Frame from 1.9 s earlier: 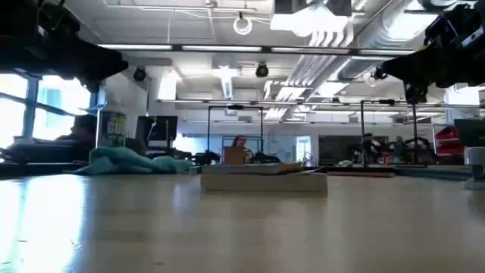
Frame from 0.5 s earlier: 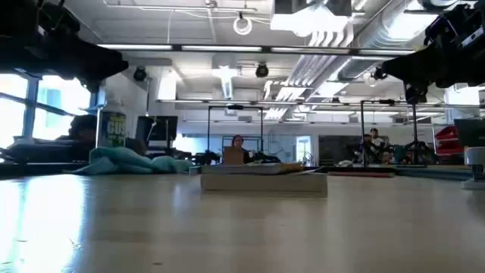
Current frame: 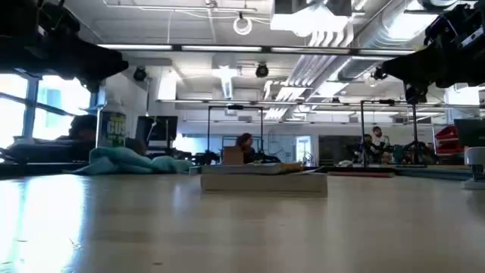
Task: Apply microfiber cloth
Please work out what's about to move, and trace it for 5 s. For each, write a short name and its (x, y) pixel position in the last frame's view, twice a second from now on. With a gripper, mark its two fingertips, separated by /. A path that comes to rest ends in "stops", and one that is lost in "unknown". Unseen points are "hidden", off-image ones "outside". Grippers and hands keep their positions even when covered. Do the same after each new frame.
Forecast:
left gripper: (127, 65)/(121, 55) (127, 65)/(121, 55) (127, 65)/(121, 55) (127, 64)/(121, 49) (130, 57)/(126, 44) (135, 41)/(130, 26) (142, 24)/(136, 11) (150, 11)/(142, 3) (162, 18)/(156, 1) (166, 32)/(165, 7) (165, 36)/(166, 11)
right gripper: (382, 69)/(383, 64) (382, 69)/(383, 64) (382, 69)/(383, 64) (382, 69)/(383, 64) (382, 69)/(383, 64) (382, 69)/(383, 64) (382, 69)/(383, 64) (382, 69)/(383, 64) (382, 57)/(383, 51) (383, 38)/(384, 33) (382, 17)/(385, 9)

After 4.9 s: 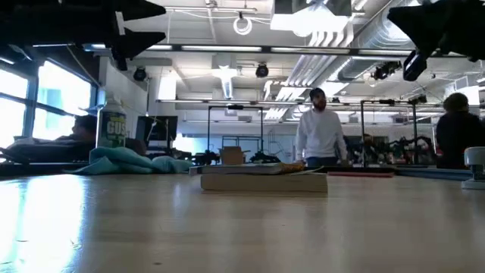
teal microfiber cloth: (129, 162) (129, 162) (129, 162) (129, 162) (129, 162) (129, 162) (129, 162) (162, 144) (204, 122) (249, 110) (309, 135)
left gripper: (165, 36)/(166, 11) (166, 37)/(167, 12) (168, 54)/(169, 31) (179, 78)/(184, 61) (187, 114)/(201, 109) (180, 141)/(191, 138) (170, 164)/(176, 161) (194, 129)/(198, 127) (226, 81)/(230, 78) (265, 48)/(268, 45) (326, 80)/(330, 75)
right gripper: (387, 17)/(390, 10) (359, 20)/(365, 6) (328, 52)/(327, 41) (327, 79)/(320, 74) (325, 82)/(317, 76) (323, 79)/(316, 73) (322, 77)/(315, 70) (322, 76)/(315, 69) (321, 76)/(315, 68) (324, 76)/(318, 69) (341, 82)/(334, 76)

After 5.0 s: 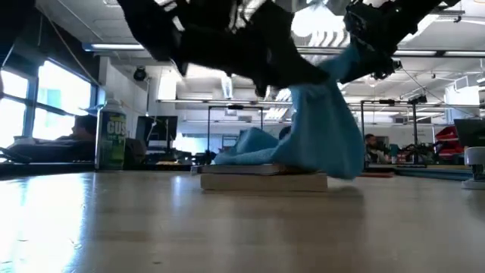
teal microfiber cloth: (309, 135) (268, 152) (181, 161) (132, 129) (161, 99) (83, 130) (86, 154) (86, 159) stops
phone in pink case: (361, 174) (361, 174) (361, 174) (361, 174) (361, 174) (361, 174) (361, 174) (361, 173) (319, 175) (237, 180) (187, 186)
thick paperback book: (264, 183) (214, 181) (128, 179) (44, 178) (44, 178) hidden hidden hidden hidden hidden hidden
thin spiral notebook: (247, 168) (204, 167) (131, 165) (59, 163) stops
left gripper: (326, 80)/(330, 75) (284, 137)/(288, 133) (201, 166)/(205, 163) (114, 158)/(118, 155) outside (124, 67)/(130, 63) (134, 97)/(138, 94) (160, 63)/(165, 58) (190, 64)/(195, 59) (205, 122)/(210, 119) (164, 185)/(172, 182)
right gripper: (341, 82)/(334, 76) (338, 79)/(331, 73) (328, 84)/(322, 77) (312, 101)/(305, 95) (304, 106)/(297, 102) (305, 98)/(298, 95) (337, 131)/(321, 130) (353, 159)/(336, 159) (329, 163)/(316, 161) (279, 142)/(271, 136) (262, 124)/(257, 120)

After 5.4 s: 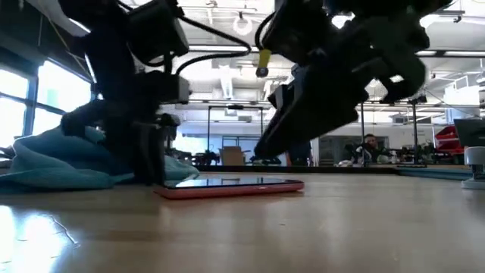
phone in pink case: (229, 188) (226, 188) (222, 187) (221, 187) (218, 179) (221, 159) (234, 114) (254, 69) (264, 77) (270, 95) (275, 109)
left gripper: (154, 187)/(162, 185) (173, 189)/(182, 186) (178, 187)/(188, 185) (180, 187)/(190, 185) (184, 182)/(200, 178) (189, 177)/(204, 173) (196, 138)/(206, 135) (193, 67)/(194, 60) (172, 35)/(171, 27) (142, 42)/(145, 38) (114, 59)/(123, 59)
right gripper: (263, 158)/(255, 152) (285, 190)/(270, 177) (273, 190)/(262, 177) (261, 190)/(248, 177) (249, 183)/(238, 164) (224, 167)/(222, 147) (231, 119)/(235, 103) (245, 68)/(250, 57) (253, 71)/(259, 64) (260, 89)/(265, 83) (265, 103)/(269, 97)

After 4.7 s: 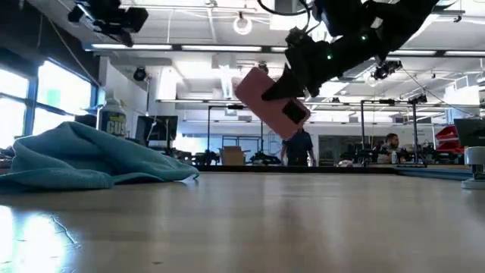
phone in pink case: (273, 103) (277, 113) (278, 115) (278, 115) (279, 115) (279, 115) (280, 117) (284, 122) (291, 129) (299, 133) (313, 126)
left gripper: (127, 46)/(132, 43) (105, 70)/(118, 72) (100, 86)/(117, 89) (100, 86)/(119, 88) (102, 86)/(118, 89) (103, 86)/(118, 90) (119, 88)/(133, 90) (115, 80)/(129, 82) (113, 89)/(126, 94) (114, 93)/(123, 98) (116, 94)/(122, 98)
right gripper: (263, 98)/(268, 92) (266, 107)/(271, 101) (267, 109)/(272, 102) (267, 109)/(271, 102) (267, 110)/(272, 103) (267, 109)/(271, 102) (268, 110)/(273, 104) (273, 117)/(277, 109) (278, 124)/(283, 116) (287, 129)/(291, 121) (301, 121)/(305, 112)

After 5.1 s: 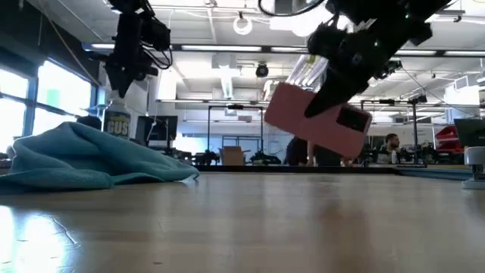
phone in pink case: (318, 121) (326, 83) (327, 66) (324, 66) (296, 72) (280, 77) (277, 79) (280, 88) (284, 95) (286, 97) (289, 101)
green air duster can: (116, 132) (142, 110) (185, 87) (214, 80) (185, 91) (182, 103) (186, 103) (186, 102) (187, 102) (190, 100) (191, 99)
left gripper: (117, 93)/(122, 98) (135, 62)/(141, 66) (161, 29)/(171, 32) (182, 10)/(195, 12) (167, 11)/(183, 15) (166, 17)/(184, 23) (171, 8)/(195, 11) outside (168, 25)/(187, 11) (170, 34)/(182, 27) (168, 33)/(180, 28)
right gripper: (305, 115)/(309, 107) (314, 78)/(318, 71) (315, 60)/(319, 53) (312, 60)/(317, 53) (286, 67)/(290, 61) (269, 72)/(274, 66) (266, 73)/(271, 67) (268, 82)/(273, 75) (272, 89)/(277, 82) (273, 91)/(278, 84) (275, 95)/(280, 88)

